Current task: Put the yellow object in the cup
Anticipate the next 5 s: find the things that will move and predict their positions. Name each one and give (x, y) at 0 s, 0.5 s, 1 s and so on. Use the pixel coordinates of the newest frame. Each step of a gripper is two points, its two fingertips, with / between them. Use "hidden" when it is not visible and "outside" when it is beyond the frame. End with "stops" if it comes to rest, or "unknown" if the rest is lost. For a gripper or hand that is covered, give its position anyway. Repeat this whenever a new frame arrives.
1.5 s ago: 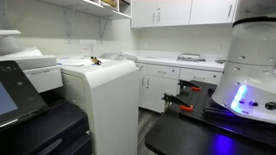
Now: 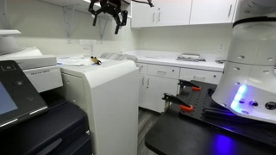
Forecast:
yellow utility knife: (96, 61) (96, 61) (96, 61) (97, 61) (96, 57) (91, 41) (85, 26) (81, 15) (82, 16) (85, 21) (83, 26)
gripper: (115, 34)/(95, 26) (109, 52)/(90, 48) (108, 58)/(91, 57) (104, 62)/(94, 62) (102, 63)/(98, 63) (88, 47)/(83, 45) (82, 14)/(76, 11) outside outside (80, 9)/(78, 7) (81, 14)/(80, 12)

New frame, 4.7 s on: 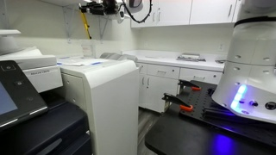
yellow utility knife: (85, 22) (81, 28) (82, 31) (84, 33) (86, 34) (85, 34) (85, 34) (87, 33) (90, 34) (91, 37) (91, 39)
clear plastic cup: (88, 48) (88, 48) (89, 48) (91, 48) (92, 48) stops
gripper: (81, 11)/(80, 9) (78, 15)/(77, 14) (74, 20)/(73, 19) (86, 23)/(86, 22) (82, 23)/(81, 22) (82, 23)/(81, 22) (82, 23)/(81, 22) (83, 23)/(83, 22) (87, 22)/(87, 21) (88, 27)/(88, 26) (87, 27)/(88, 26)

